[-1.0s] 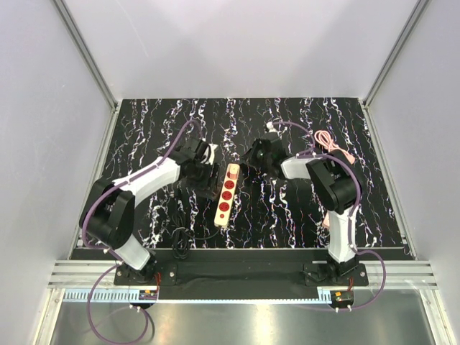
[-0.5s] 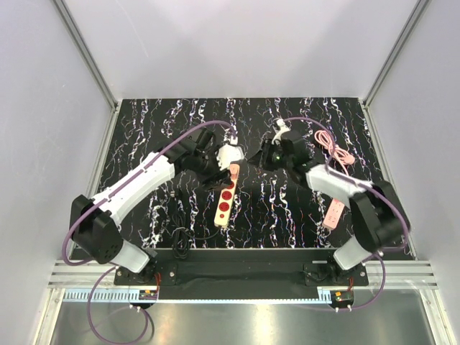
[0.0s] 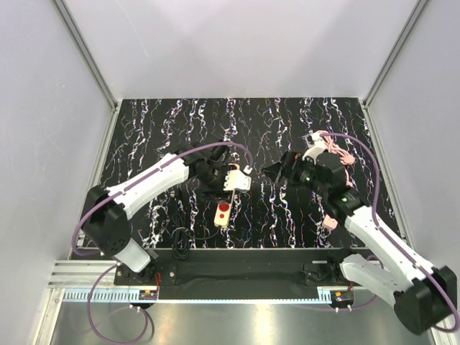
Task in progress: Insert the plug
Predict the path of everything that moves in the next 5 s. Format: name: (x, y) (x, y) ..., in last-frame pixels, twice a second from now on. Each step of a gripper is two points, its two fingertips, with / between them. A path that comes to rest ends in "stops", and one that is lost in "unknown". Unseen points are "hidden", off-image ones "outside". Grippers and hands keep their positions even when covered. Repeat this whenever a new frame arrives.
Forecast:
black plug adapter: (217, 194) (220, 192) (222, 191) (223, 190) stops
robot's right gripper: (263, 169)/(280, 171) (286, 173)/(304, 175) (287, 176)/(306, 178) stops

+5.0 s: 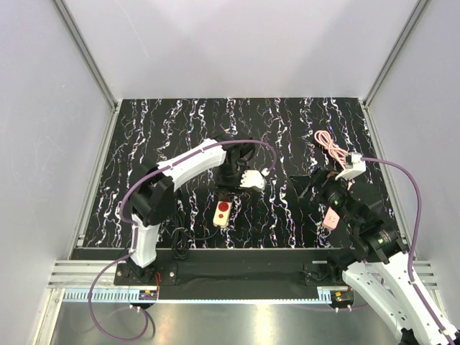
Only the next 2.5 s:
robot's left gripper: (226, 184)/(223, 197) (229, 187)/(226, 201) (229, 188)/(226, 201) (230, 186)/(227, 199) (229, 175)/(227, 196) (219, 151)/(227, 173)

